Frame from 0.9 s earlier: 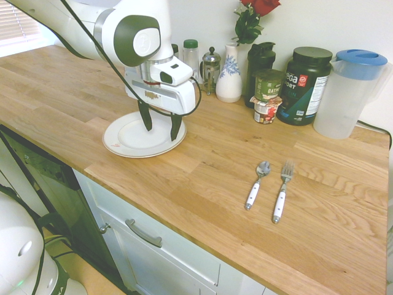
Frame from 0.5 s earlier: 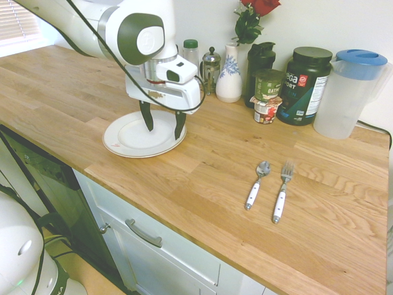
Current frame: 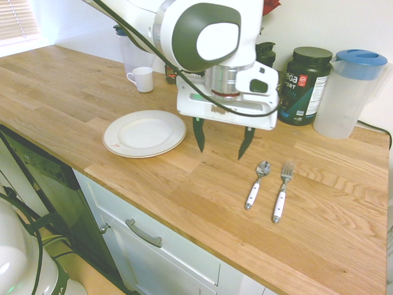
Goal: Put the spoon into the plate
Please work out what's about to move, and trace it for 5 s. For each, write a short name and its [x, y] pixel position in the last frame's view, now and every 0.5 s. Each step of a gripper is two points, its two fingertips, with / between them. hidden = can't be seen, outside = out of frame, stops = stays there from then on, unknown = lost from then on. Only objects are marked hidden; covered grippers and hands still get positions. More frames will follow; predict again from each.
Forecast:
white-handled spoon: [257, 184] [257, 184] [257, 184] [256, 185] [252, 183] [255, 179] [247, 158] [200, 122] [146, 118] [138, 128] [137, 134]
robot gripper: [202, 152]/[238, 160] [223, 177]/[259, 187] [229, 184]/[263, 196] [236, 186]/[257, 194] [242, 188]/[251, 191] [246, 185]/[253, 187] [239, 163]/[245, 165] [194, 126]/[199, 127] [140, 121]/[144, 123] [132, 131]/[136, 132] [130, 136]/[135, 137]

